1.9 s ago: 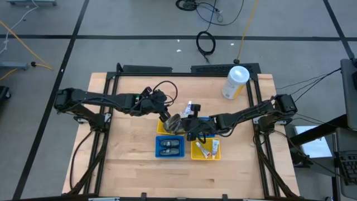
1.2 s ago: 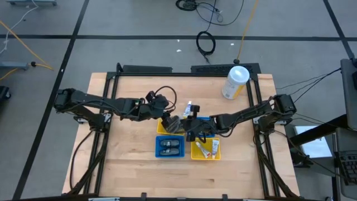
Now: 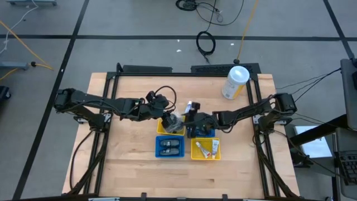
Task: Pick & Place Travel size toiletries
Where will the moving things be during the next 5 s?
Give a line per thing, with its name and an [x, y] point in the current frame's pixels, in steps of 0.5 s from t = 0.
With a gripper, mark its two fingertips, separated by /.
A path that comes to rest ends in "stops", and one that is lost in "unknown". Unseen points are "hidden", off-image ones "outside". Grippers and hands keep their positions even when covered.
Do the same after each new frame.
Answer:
white and blue toothpaste tube: [188, 109] [188, 109] [188, 109] [188, 109] [188, 109] [189, 109] [193, 111] [194, 112] [194, 112] stops
robot's right gripper: [180, 121]/[181, 115] [186, 109]/[188, 105] [188, 101]/[192, 98] [189, 102]/[194, 99] [187, 104]/[192, 101] [186, 105]/[191, 102] [187, 106]/[192, 103] [188, 111]/[193, 108] [190, 109]/[192, 108] [188, 109]/[190, 107] [186, 105]/[187, 104]

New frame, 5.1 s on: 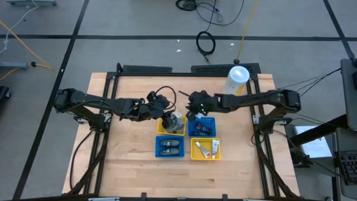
white and blue toothpaste tube: [197, 113] [202, 139] [205, 143] [206, 144] [206, 144] [204, 145] stops
robot's left gripper: [170, 103]/[175, 110] [171, 103]/[175, 110] [173, 111]/[177, 118] [178, 120]/[181, 128] [179, 121]/[182, 129] [179, 120]/[181, 129] [175, 121]/[177, 130] [157, 115]/[158, 122] [146, 109]/[149, 115] [147, 104]/[149, 109] [148, 107]/[150, 113]
robot's right gripper: [186, 107]/[187, 105] [193, 126]/[194, 124] [200, 142]/[200, 139] [200, 142]/[201, 139] [201, 142]/[202, 139] [200, 144]/[202, 138] [211, 135]/[213, 129] [224, 127]/[224, 121] [227, 123]/[228, 118] [228, 114]/[228, 113] [224, 114]/[224, 114]

